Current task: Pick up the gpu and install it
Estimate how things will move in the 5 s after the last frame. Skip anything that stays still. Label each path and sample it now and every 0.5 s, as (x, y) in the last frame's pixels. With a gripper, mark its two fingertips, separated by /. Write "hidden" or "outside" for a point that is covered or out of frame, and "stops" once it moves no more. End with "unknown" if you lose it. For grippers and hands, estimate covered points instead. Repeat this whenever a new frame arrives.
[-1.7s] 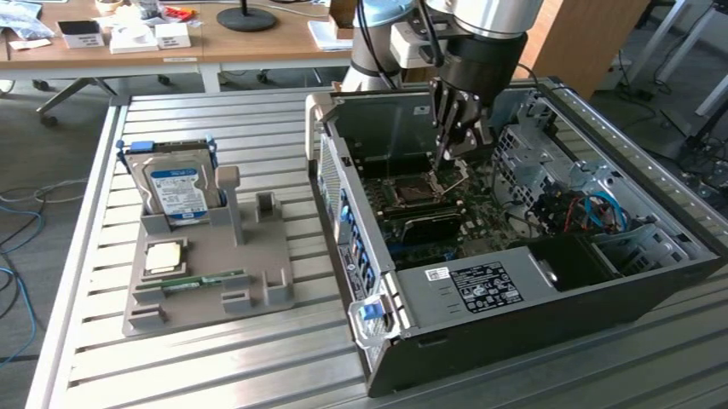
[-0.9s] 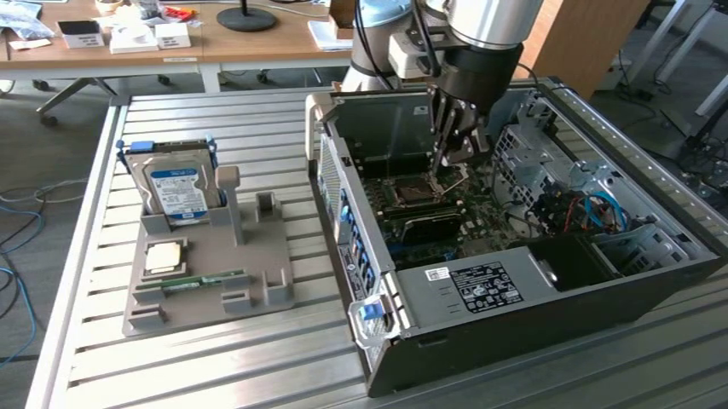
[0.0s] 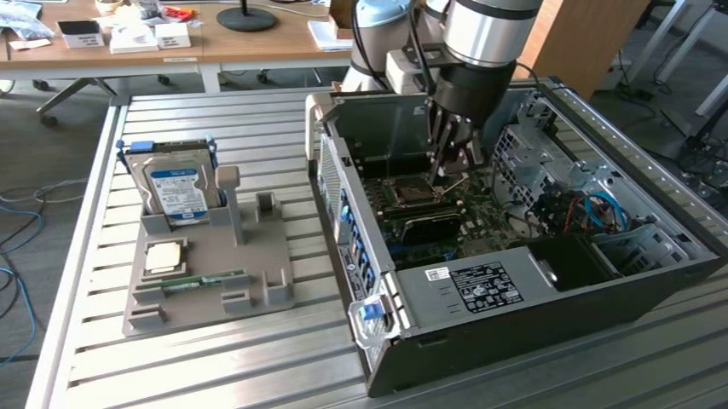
gripper: (437, 183)/(437, 183) (436, 186)/(436, 186) (435, 186)/(436, 186) (433, 186)/(433, 187) (432, 191)/(432, 191) (430, 195)/(430, 196) (429, 199)/(429, 200) (428, 201)/(429, 201) stops

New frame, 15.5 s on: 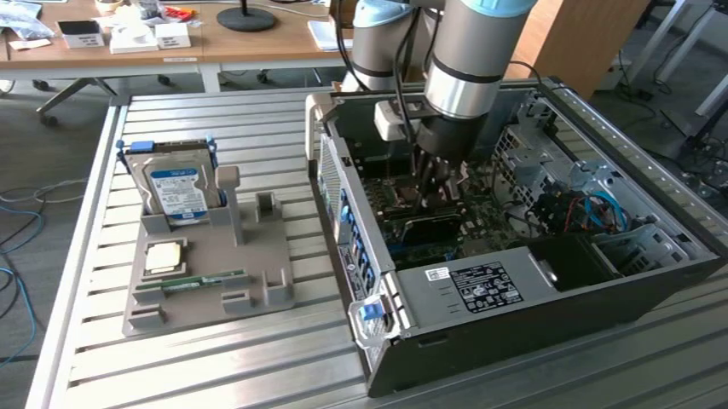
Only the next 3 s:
gripper: (421, 212)/(421, 212) (423, 207)/(423, 208) (425, 202)/(425, 202) (426, 196)/(427, 196) stops

